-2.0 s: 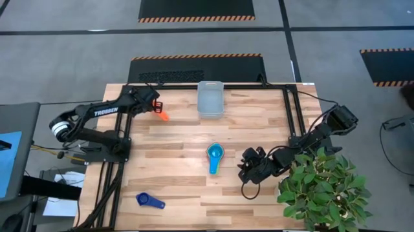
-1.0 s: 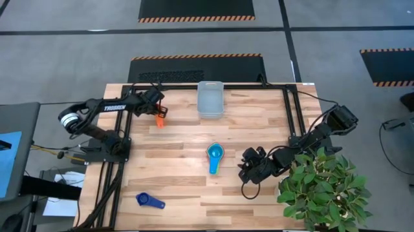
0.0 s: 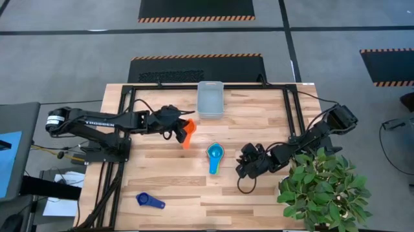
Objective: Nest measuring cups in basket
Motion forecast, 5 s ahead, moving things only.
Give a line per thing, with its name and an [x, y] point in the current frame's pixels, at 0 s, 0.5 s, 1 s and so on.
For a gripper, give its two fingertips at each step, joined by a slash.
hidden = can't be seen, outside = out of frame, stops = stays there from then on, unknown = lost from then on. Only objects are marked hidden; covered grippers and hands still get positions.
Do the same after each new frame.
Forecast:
orange measuring cup: [189, 131] [198, 140] [205, 148] [212, 150] [215, 154] stops
robot's left gripper: [189, 122]/[189, 122] [199, 130]/[199, 130] [206, 138]/[206, 138] [212, 140]/[212, 140] [211, 143]/[212, 144] [211, 148]/[212, 149] [202, 164]/[202, 164] [207, 165]/[207, 165] [204, 161]/[204, 162] [208, 165]/[208, 166] [186, 165]/[186, 165]
robot's right gripper: [236, 160]/[239, 157] [236, 158]/[239, 155] [237, 158]/[240, 155] [238, 157]/[241, 154] [239, 158]/[241, 155] [239, 158]/[241, 155] [225, 165]/[228, 162] [215, 173]/[217, 169] [215, 173]/[218, 169] [215, 172]/[217, 168] [219, 183]/[221, 179]

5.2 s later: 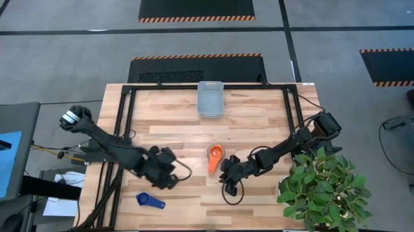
dark blue measuring cup: [149, 200] [149, 200] [149, 200] [148, 198] hidden hidden [190, 164] [205, 157] [209, 158] [212, 158] [213, 157]
robot's left gripper: [176, 167]/[176, 167] [149, 190]/[149, 190] [145, 194]/[146, 196] [142, 193]/[143, 196] [148, 184]/[148, 185] [170, 169]/[170, 169] [195, 146]/[195, 146] [213, 142]/[213, 142] [218, 146]/[218, 146] stops
robot's right gripper: [219, 182]/[220, 178] [223, 180]/[224, 176] [223, 179]/[224, 175] [223, 180]/[223, 175] [223, 178]/[223, 174] [228, 180]/[229, 175] [233, 181]/[234, 177] [233, 181]/[235, 177] [234, 179]/[236, 174] stops

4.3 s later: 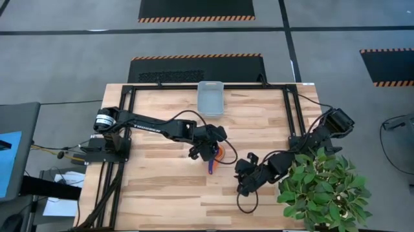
orange measuring cup: [215, 157] [215, 156] [214, 156] [214, 155] [213, 155] [213, 154] [212, 153] [209, 147] [206, 131] [219, 101] [210, 95]
dark blue measuring cup: [212, 159] [212, 158] [213, 157] [213, 156] [213, 156] [212, 156] [210, 154] [206, 147] [205, 132] [217, 101] [210, 95]
light blue measuring cup: [215, 156] [215, 156] [214, 155] [214, 155] [213, 155] [213, 154] [213, 153] [211, 147] [208, 131] [221, 102] [212, 95]
yellow-green measuring cup: [215, 156] [215, 155] [214, 155] [214, 155] [213, 154] [213, 154] [213, 153] [212, 146] [210, 131] [222, 102] [212, 96]
red measuring cup: [215, 155] [215, 155] [214, 154] [214, 154] [214, 154] [213, 153] [214, 152] [214, 145] [212, 130] [223, 102] [213, 97]
robot's left gripper: [219, 148]/[218, 148] [218, 148]/[218, 148] [218, 142]/[214, 146] [200, 147]/[198, 151] [194, 148]/[194, 153] [194, 147]/[194, 151] [193, 146]/[194, 151] [193, 146]/[193, 151] [191, 143]/[192, 148] [191, 133]/[192, 137] [190, 126]/[191, 131]
robot's right gripper: [234, 177]/[236, 173] [234, 178]/[236, 173] [233, 176]/[235, 172] [221, 166]/[225, 162] [215, 168]/[220, 163] [209, 168]/[212, 164] [208, 165]/[210, 163] [207, 165]/[208, 163] [208, 144]/[209, 142] [221, 111]/[221, 111] [216, 103]/[216, 103]

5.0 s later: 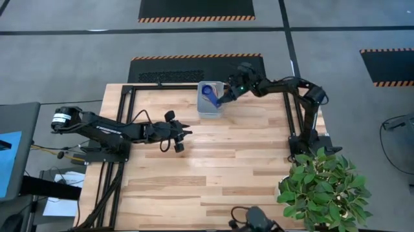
orange measuring cup: [210, 95] [211, 96] [212, 98] [213, 100] stops
dark blue measuring cup: [210, 95] [210, 96] [211, 97] [211, 100] [211, 108] stops
robot's left gripper: [190, 126]/[191, 131] [188, 128]/[190, 132] [188, 127]/[190, 131] [187, 129]/[188, 133] [185, 133]/[186, 136] [185, 133]/[186, 136] [182, 127]/[183, 130] [175, 128]/[175, 128] [165, 124]/[165, 124] stops
robot's right gripper: [216, 103]/[216, 103] [216, 102]/[216, 103] [215, 102]/[215, 103] [217, 102]/[217, 104] [220, 103]/[222, 102] [220, 102]/[222, 102] [219, 96]/[223, 92] [213, 107]/[215, 99] [239, 125]/[239, 120] [257, 126]/[257, 126] [258, 133]/[258, 132]

